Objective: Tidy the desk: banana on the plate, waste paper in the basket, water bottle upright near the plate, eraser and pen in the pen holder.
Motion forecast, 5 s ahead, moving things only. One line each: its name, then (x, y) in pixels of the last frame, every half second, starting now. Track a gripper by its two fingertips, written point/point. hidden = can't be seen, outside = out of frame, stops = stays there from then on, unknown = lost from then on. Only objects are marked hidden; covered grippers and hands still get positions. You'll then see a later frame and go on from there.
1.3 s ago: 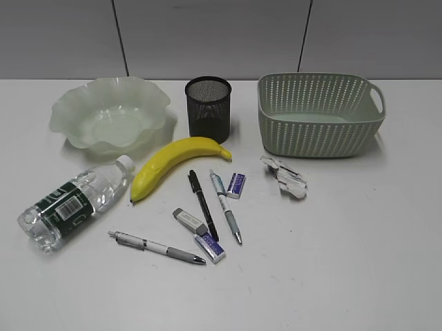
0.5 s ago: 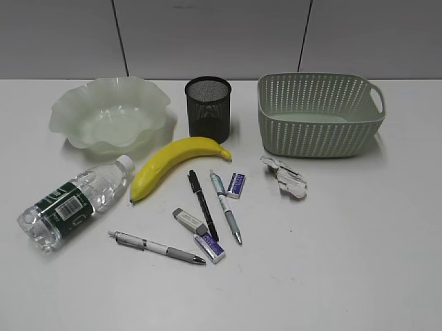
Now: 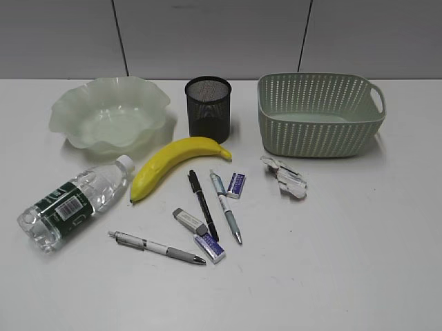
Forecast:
yellow banana: (173, 160) (173, 160) (173, 160) (173, 160) (173, 160) (173, 160) (175, 160) (185, 165) (174, 136) (148, 102) (102, 93)
robot's left gripper: outside outside (49, 98)/(64, 98) (166, 106)/(182, 114) (175, 138)/(188, 151) (178, 140)/(190, 155) (181, 140)/(191, 152) (194, 146)/(203, 158) (196, 132)/(205, 144) (153, 71)/(165, 82) (98, 72)/(113, 79)

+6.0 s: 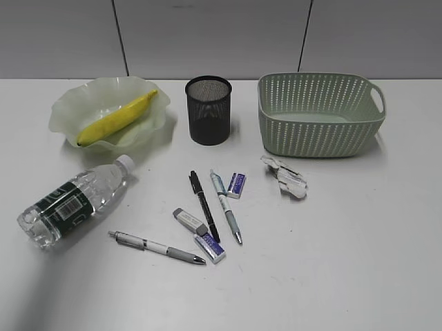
crumpled white paper: (286, 177) (286, 177) (286, 177) (286, 177) (286, 177) (284, 177) (285, 178) (288, 179) (287, 178) (285, 175) (289, 148)
robot's right gripper: outside outside outside (391, 147)/(417, 133) (285, 184)/(308, 173) (277, 193)/(294, 185) (290, 204)/(291, 204) (305, 159)/(321, 149) (287, 187)/(315, 170) (288, 195)/(302, 186) (300, 159)/(301, 158)

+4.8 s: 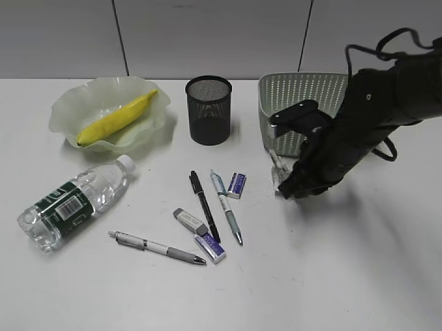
crumpled white paper: (282, 174) (299, 110) (312, 87) (315, 122) stops
water bottle with green label: (75, 203) (75, 203) (75, 203) (75, 203) (75, 203) (75, 203) (75, 203) (77, 202) (80, 200) (83, 197) (76, 163)
robot's left gripper: outside outside outside outside outside outside outside (63, 162)/(99, 174) (84, 175)/(113, 192) (97, 174)/(122, 184) (70, 133)/(99, 142)
robot's right gripper: (298, 192)/(299, 191) (300, 82)/(302, 81) (306, 100)/(330, 94) (334, 83)/(364, 72) outside outside stops

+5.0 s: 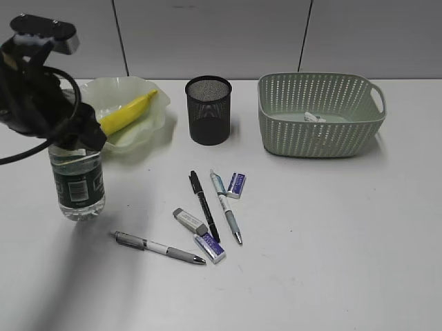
water bottle with green label: (76, 163) (75, 179) (77, 175) stops
robot's left gripper: (70, 133)/(99, 142) (64, 153)/(93, 161) (62, 144)/(97, 155) (13, 75)/(55, 86) outside stops
robot's right gripper: outside outside outside outside outside outside (371, 147)/(400, 134) (236, 193)/(261, 180) (224, 208)/(245, 198) (215, 200)/(236, 192) (219, 205)/(235, 198)

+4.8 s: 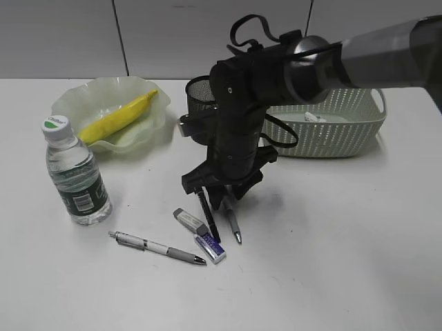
light blue pen: (227, 205) (225, 193) (222, 181) (220, 168) (209, 90) (204, 61) (207, 99) stops
robot's left gripper: outside outside outside outside outside outside outside outside outside outside outside/(13, 121)
robot's right gripper: (215, 203)/(236, 195) (223, 204)/(228, 202) (217, 212)/(233, 206) (219, 181)/(226, 179) (182, 47)/(189, 46) (205, 53)/(210, 52) (200, 60)/(225, 55) (299, 65)/(332, 54) outside outside outside

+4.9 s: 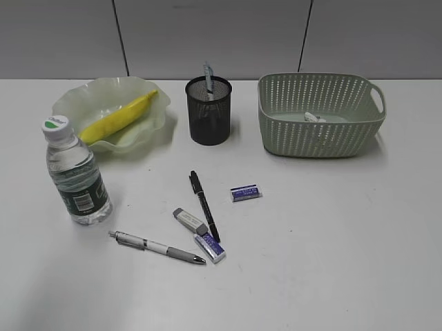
black pen: (204, 205) (204, 205) (204, 205) (203, 205) (200, 201) (213, 167) (211, 105) (211, 58) (213, 78) (212, 98) (212, 101)
white pen with gray grip: (157, 248) (157, 248) (157, 248) (154, 250) (141, 260) stops
gray and white eraser: (190, 221) (190, 221) (190, 221) (188, 223) (177, 229) (172, 232) stops
eraser in blue sleeve: (210, 248) (210, 248) (210, 248) (204, 250) (179, 259) stops
robot's left gripper: outside (155, 113)/(176, 107) (184, 155)/(211, 151) (182, 187)/(209, 185) (197, 186)/(204, 185) (213, 143)/(220, 142) (205, 7)/(212, 6) (211, 30)/(217, 30) (212, 50)/(218, 50) (198, 58)/(221, 58) outside

